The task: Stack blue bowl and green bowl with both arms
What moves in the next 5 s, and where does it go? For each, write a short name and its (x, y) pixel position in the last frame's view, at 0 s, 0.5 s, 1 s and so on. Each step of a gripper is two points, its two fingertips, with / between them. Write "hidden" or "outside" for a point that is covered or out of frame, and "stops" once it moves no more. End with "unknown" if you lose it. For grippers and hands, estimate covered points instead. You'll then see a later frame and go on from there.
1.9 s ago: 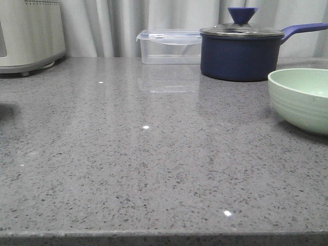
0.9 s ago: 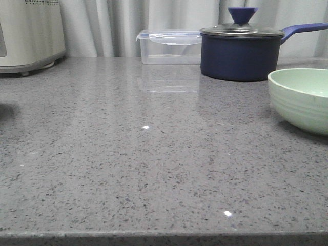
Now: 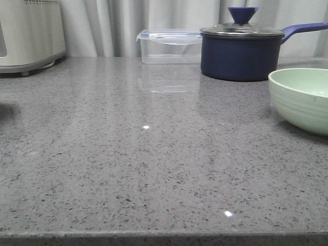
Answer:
green bowl: (323, 101) (323, 101) (323, 101) (323, 101) (323, 101) (323, 101) (310, 92) (222, 72) (146, 92) (143, 95) (143, 95)
robot's right gripper: outside outside outside outside outside outside outside (259, 65)/(261, 65) (185, 83)/(187, 83) (179, 83)/(191, 83) (195, 51)/(207, 53)

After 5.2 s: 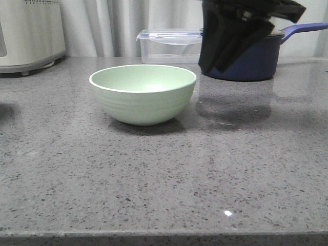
blue bowl: hidden hidden hidden hidden hidden hidden hidden (8, 86) (49, 69) (90, 52) (119, 56)
robot's left gripper: outside outside outside outside outside outside outside outside outside outside (96, 18)/(98, 18)
robot's right gripper: (204, 62)/(217, 64) (216, 92)/(216, 92) (198, 104)/(199, 104) stops

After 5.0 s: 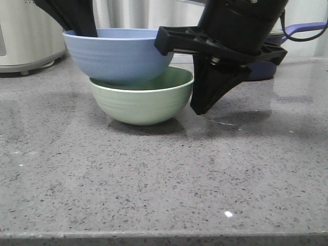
blue bowl: (119, 56) (132, 61) (140, 75) stops
robot's left gripper: (96, 18)/(98, 18) (108, 23)/(110, 22) (109, 27)/(127, 23) outside outside outside outside outside outside outside outside
robot's right gripper: (198, 104)/(198, 104) (198, 104)/(198, 104) (198, 104)/(198, 104) (216, 88)/(216, 88) (305, 70)/(305, 70) outside outside outside stops

